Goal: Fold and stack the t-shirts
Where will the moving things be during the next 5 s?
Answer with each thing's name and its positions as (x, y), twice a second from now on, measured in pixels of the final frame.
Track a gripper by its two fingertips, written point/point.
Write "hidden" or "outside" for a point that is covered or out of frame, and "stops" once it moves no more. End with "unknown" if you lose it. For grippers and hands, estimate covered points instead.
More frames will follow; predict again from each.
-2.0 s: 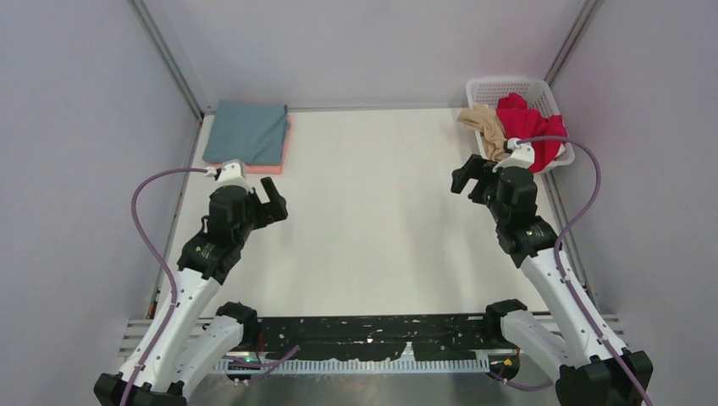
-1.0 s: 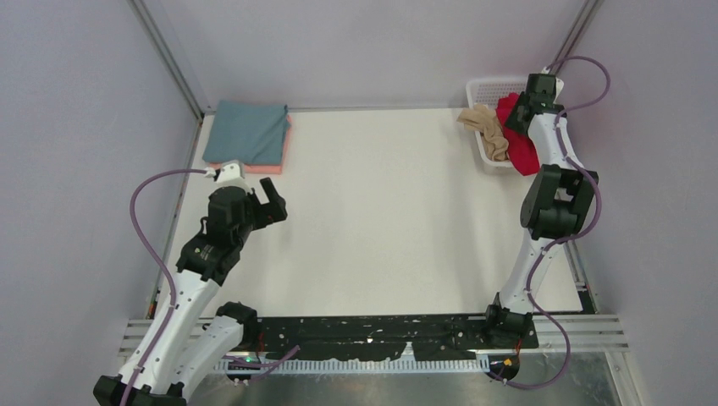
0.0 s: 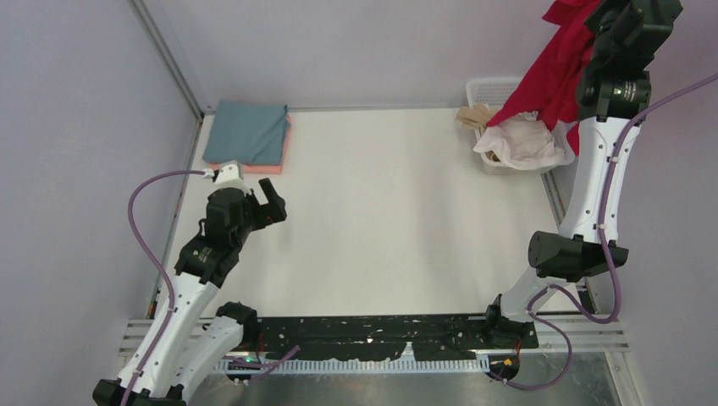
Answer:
red t-shirt: (558, 74) (481, 72) (375, 200) (377, 234) (377, 234) (376, 234) (375, 233) (374, 233) (372, 223) (372, 192) (386, 182)
robot's left gripper: (249, 208)/(282, 199) (247, 210)/(280, 200) (240, 231)/(272, 216) (268, 247)/(298, 234) (287, 271)/(313, 258) (301, 258)/(306, 255) (303, 248)/(304, 247) (304, 244)/(305, 244) (303, 232)/(304, 231) (261, 175)/(261, 174) (182, 152)/(182, 153)
robot's right gripper: outside (449, 6)/(451, 5) (411, 118)/(413, 117) (437, 206)/(467, 207) (441, 182)/(473, 183) (414, 193)/(443, 184) (390, 170)/(417, 160) (402, 179)/(421, 171) (414, 167)/(415, 167) (480, 88)/(481, 88) (558, 78)/(559, 77)

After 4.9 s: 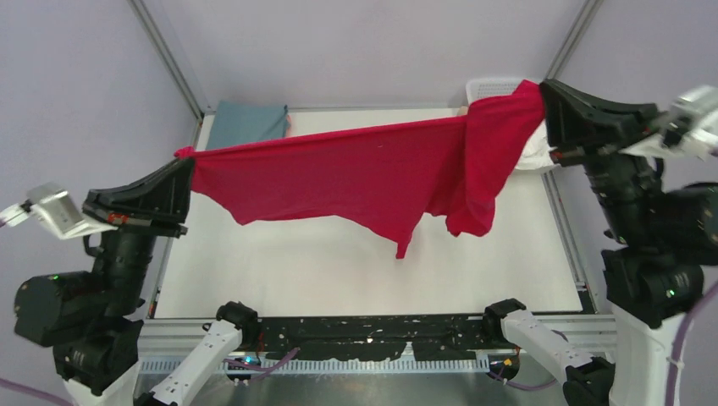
red t-shirt: (383, 169) (396, 220) (382, 232) (371, 232) (371, 228) (371, 228) (371, 228) (373, 225) (374, 224) (376, 223) (379, 218)
robot's left gripper: (189, 151)/(190, 151) (157, 128)/(158, 128) (276, 156)/(277, 156) (290, 145)/(292, 144) (269, 124)/(298, 112) (277, 197)/(304, 184) (279, 222)/(306, 209) (275, 229)/(302, 216) (274, 228)/(301, 214) (274, 231)/(301, 217) (276, 224)/(301, 208)
robot's right gripper: (547, 75)/(548, 74) (594, 75)/(596, 73) (437, 114)/(438, 114) (414, 125)/(416, 125) (399, 92)/(425, 87) (397, 170)/(425, 166) (410, 165)/(436, 166) (421, 117)/(448, 120) (410, 177)/(439, 179) (433, 211)/(461, 219) (434, 184)/(461, 189)

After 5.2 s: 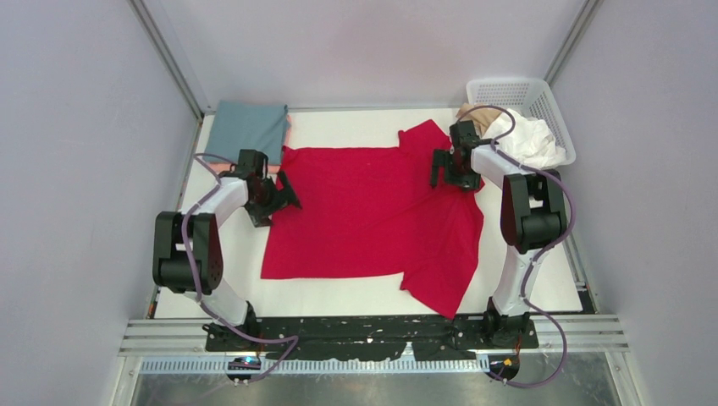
red t-shirt: (380, 214) (380, 214) (380, 214) (380, 214) (380, 214) (380, 214) (378, 217) (377, 222) (377, 213) (378, 201) (378, 200)
robot's left gripper: (274, 222)/(299, 206) (253, 265)/(278, 245) (259, 281)/(272, 266) (266, 268)/(266, 268) (262, 270)/(262, 269) (262, 269)/(262, 269) (260, 270)/(260, 270) (257, 284)/(257, 283) (261, 248)/(261, 247) (263, 221)/(263, 220) (251, 218)/(273, 199)
robot's right gripper: (433, 187)/(461, 190) (424, 203)/(456, 202) (428, 221)/(459, 220) (426, 227)/(457, 224) (426, 301)/(453, 291) (428, 304)/(444, 300) (438, 305)/(440, 305) (451, 308)/(453, 308) (445, 252)/(447, 252) (441, 203)/(443, 202) (428, 185)/(451, 182)

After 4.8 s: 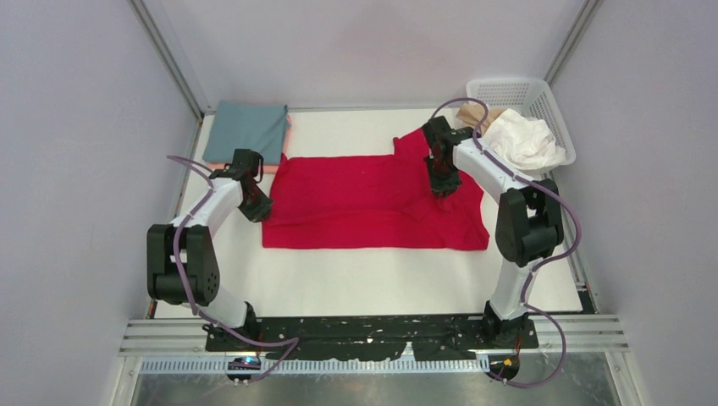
red t-shirt: (378, 200) (378, 200) (378, 200) (377, 198) (378, 199) (380, 205) (383, 235) (385, 247) stops
robot's left gripper: (264, 218)/(265, 217) (248, 210)/(274, 190) (278, 224)/(303, 206) (278, 226)/(303, 209) (277, 227)/(303, 210) (282, 230)/(307, 213) (279, 263)/(304, 245) (268, 284)/(295, 264) (248, 208)/(273, 187) (257, 201)/(277, 181) (266, 206)/(285, 186)
robot's right gripper: (438, 197)/(443, 196) (426, 181)/(457, 180) (410, 219)/(437, 222) (399, 193)/(425, 196) (401, 180)/(427, 182) (417, 222)/(445, 226) (426, 262)/(454, 269) (429, 262)/(458, 268) (417, 170)/(446, 174) (421, 150)/(449, 155) (422, 151)/(449, 156)

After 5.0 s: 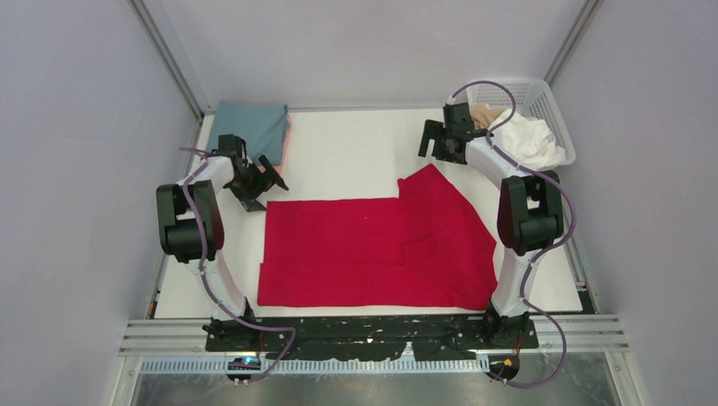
red t-shirt: (385, 248) (385, 248) (385, 248) (385, 248) (385, 248) (385, 248) (385, 249) (381, 258) (379, 266) stops
robot's left gripper: (267, 207)/(287, 188) (277, 205)/(284, 199) (278, 202)/(279, 202) (279, 201)/(279, 201) (279, 198)/(279, 198) (280, 199)/(280, 199) (280, 211)/(280, 211) (275, 227)/(275, 226) (271, 232)/(271, 232) (270, 235)/(271, 235) (241, 245)/(267, 224)
robot's right gripper: (422, 154)/(449, 159) (426, 160)/(454, 164) (418, 157)/(445, 161) (417, 158)/(441, 160) (427, 165)/(433, 166) (432, 166)/(432, 166) (437, 179)/(437, 179) (457, 211)/(458, 211) (466, 231)/(467, 231) (463, 253)/(465, 253) (446, 270)/(479, 276)

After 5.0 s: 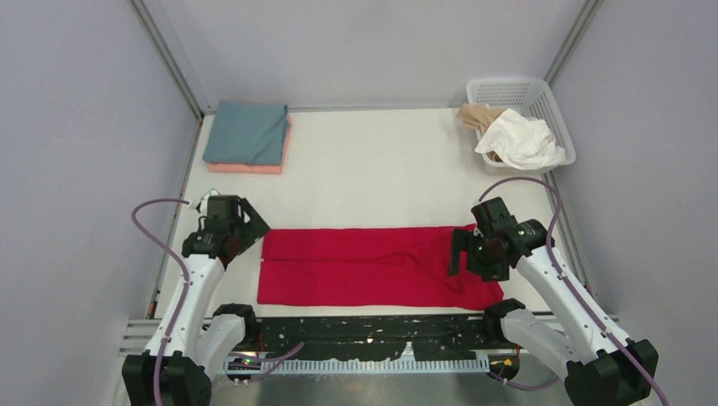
red t-shirt: (379, 267) (379, 267) (370, 247) (371, 225) (377, 214) (377, 213) (377, 213) (377, 213) (376, 213) (378, 193) (378, 182)
robot's left gripper: (237, 250)/(264, 229) (290, 239)/(318, 227) (296, 253)/(323, 239) (329, 274)/(354, 255) (367, 269)/(388, 248) (324, 253)/(353, 244) (322, 297)/(338, 296) (335, 293)/(337, 293) (334, 299)/(334, 299) (346, 247)/(346, 247) (350, 188)/(350, 188)
robot's right gripper: (448, 274)/(480, 279) (433, 268)/(462, 282) (420, 217)/(445, 230) (390, 148)/(412, 158) (370, 124)/(389, 135) (407, 102)/(437, 108) (400, 278)/(429, 275) (392, 310)/(415, 308) (401, 306)/(402, 306) (399, 268)/(400, 268) (401, 201)/(402, 201)

